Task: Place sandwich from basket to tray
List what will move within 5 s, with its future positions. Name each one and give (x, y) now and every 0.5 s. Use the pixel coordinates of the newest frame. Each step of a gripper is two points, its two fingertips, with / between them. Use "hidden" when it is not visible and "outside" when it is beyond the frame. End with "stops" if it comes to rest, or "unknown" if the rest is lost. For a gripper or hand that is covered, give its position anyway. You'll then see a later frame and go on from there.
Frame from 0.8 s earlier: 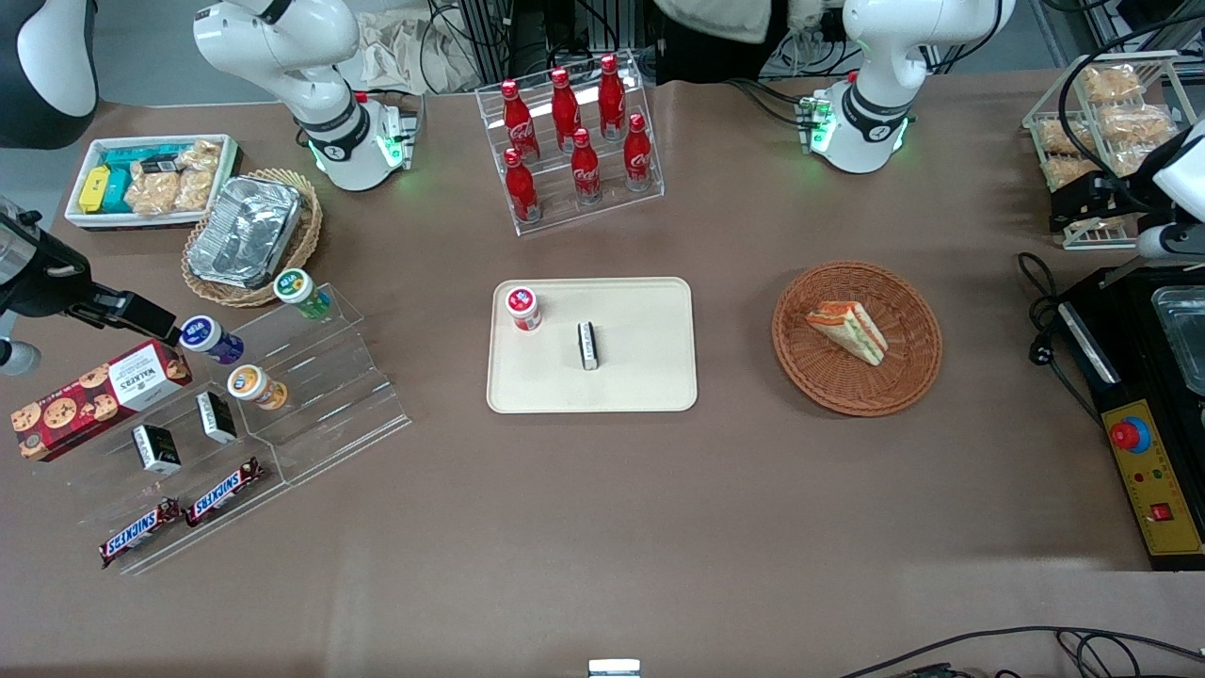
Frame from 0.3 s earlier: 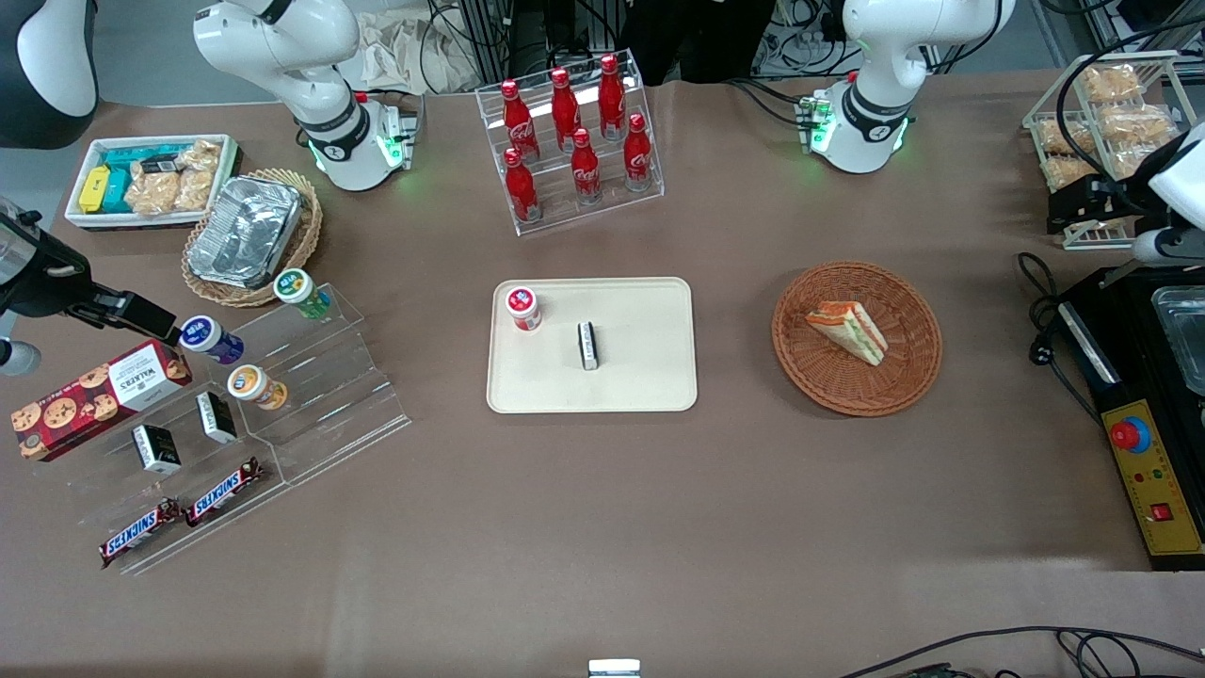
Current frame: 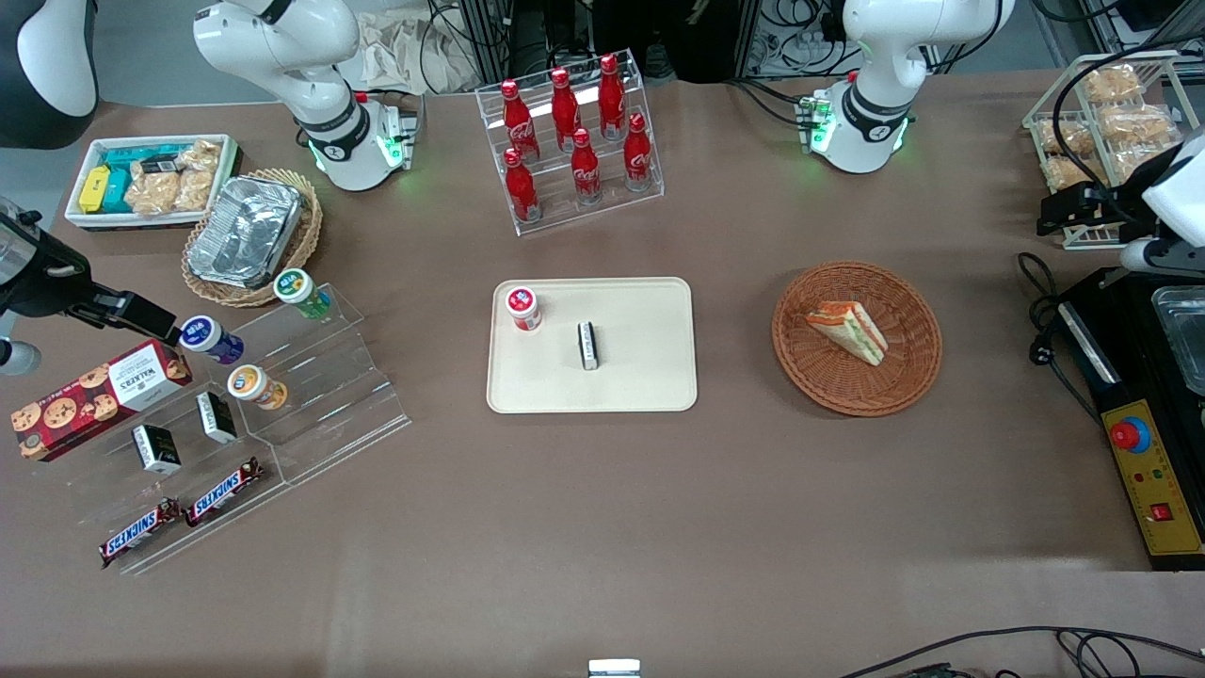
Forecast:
wrapped triangular sandwich: (849, 330) (849, 330) (849, 330) (849, 330) (849, 330) (849, 330) (849, 330) (848, 331) (855, 330) (924, 296) (996, 262)
gripper: (1040, 228)/(1114, 234) (995, 243)/(1060, 245) (931, 265)/(988, 252) (891, 300)/(939, 280) (865, 327)/(903, 297) (842, 343)/(872, 307) (838, 345)/(867, 309) (837, 340)/(854, 318) (850, 333)/(859, 321) (906, 308)/(916, 301) (994, 254)/(1007, 248)

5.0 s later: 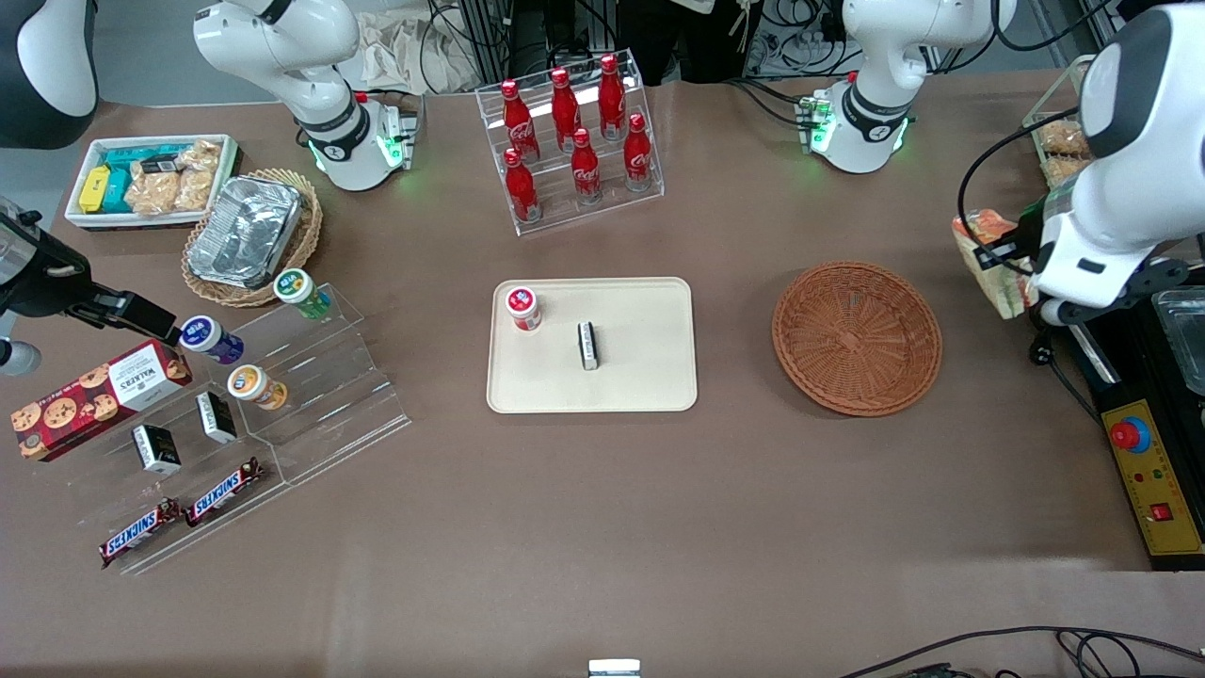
wrapped triangular sandwich: (996, 262) (969, 255) (918, 243) (838, 253) (759, 304) (679, 355) (663, 365) stops
gripper: (994, 254)/(1007, 248) (980, 245)/(994, 240) (913, 232)/(927, 228) (829, 229)/(843, 227) (720, 288)/(732, 288) (672, 324)/(683, 325) (658, 341)/(668, 341) (655, 348)/(686, 349) (744, 344)/(804, 338) (894, 318)/(967, 311) (962, 299)/(1036, 285)

